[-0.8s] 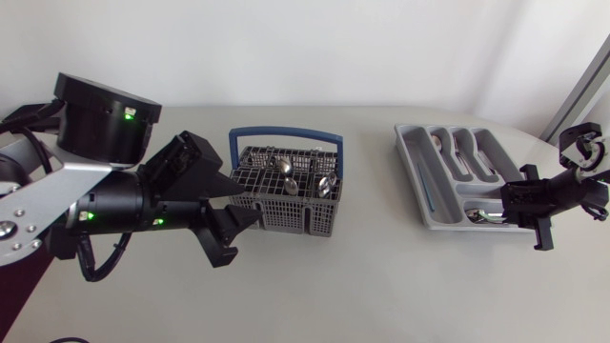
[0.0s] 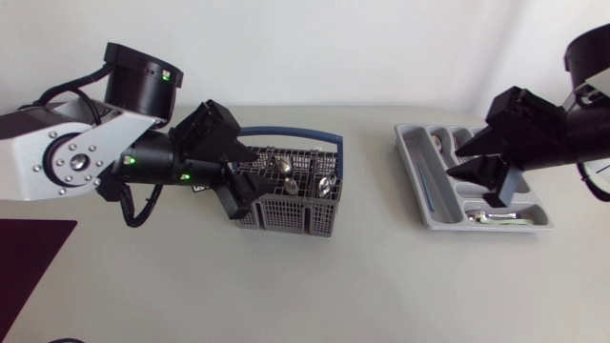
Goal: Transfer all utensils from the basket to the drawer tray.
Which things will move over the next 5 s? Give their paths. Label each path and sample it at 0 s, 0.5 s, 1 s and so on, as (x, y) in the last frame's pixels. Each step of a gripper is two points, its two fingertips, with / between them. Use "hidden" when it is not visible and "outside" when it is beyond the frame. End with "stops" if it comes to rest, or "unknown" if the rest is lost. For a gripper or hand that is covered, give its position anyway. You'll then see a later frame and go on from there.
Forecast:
metal spoon: (292, 199) (292, 199) (292, 199) hidden (292, 195) (297, 169) (382, 150) (481, 179) (508, 206) (497, 215) (497, 215)
robot's left gripper: (259, 156)/(279, 187) (252, 165)/(272, 196) (246, 173)/(265, 204) (246, 171)/(266, 202) (243, 169)/(263, 200) (243, 172)/(262, 203) (256, 173)/(276, 206) (294, 161)/(316, 188) (304, 162)/(327, 189) (307, 164)/(331, 188) (312, 175)/(336, 197)
robot's right gripper: (444, 177)/(453, 158) (324, 178)/(347, 158) (292, 188)/(314, 169) (285, 202)/(292, 195) (285, 192)/(286, 190) (280, 158)/(282, 157) (371, 95)/(372, 95) (487, 176)/(489, 175) (522, 194)/(524, 193) (493, 212)/(515, 201) (494, 207)/(533, 189)

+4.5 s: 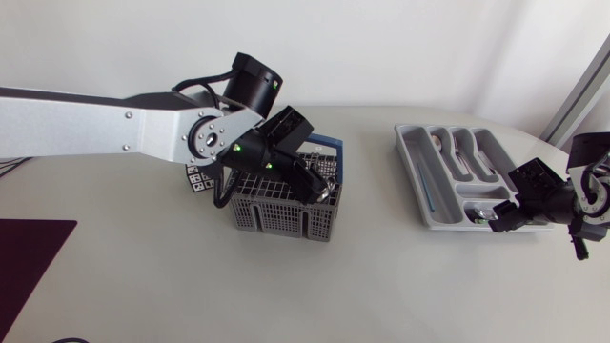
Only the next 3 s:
metal spoon: (319, 203) (318, 202) (317, 201) (316, 200) (316, 188) (316, 177) (315, 170)
robot's left gripper: (307, 164)/(331, 188) (312, 175)/(336, 197) (316, 177)/(341, 198) (325, 182)/(326, 183) (323, 170)/(323, 170) (314, 115)/(314, 115) (322, 176)/(322, 176)
robot's right gripper: (493, 212)/(515, 201) (494, 207)/(533, 189) (493, 200)/(535, 179) (484, 203)/(524, 182) (455, 202)/(495, 175) (402, 203)/(436, 169) (362, 223)/(386, 175)

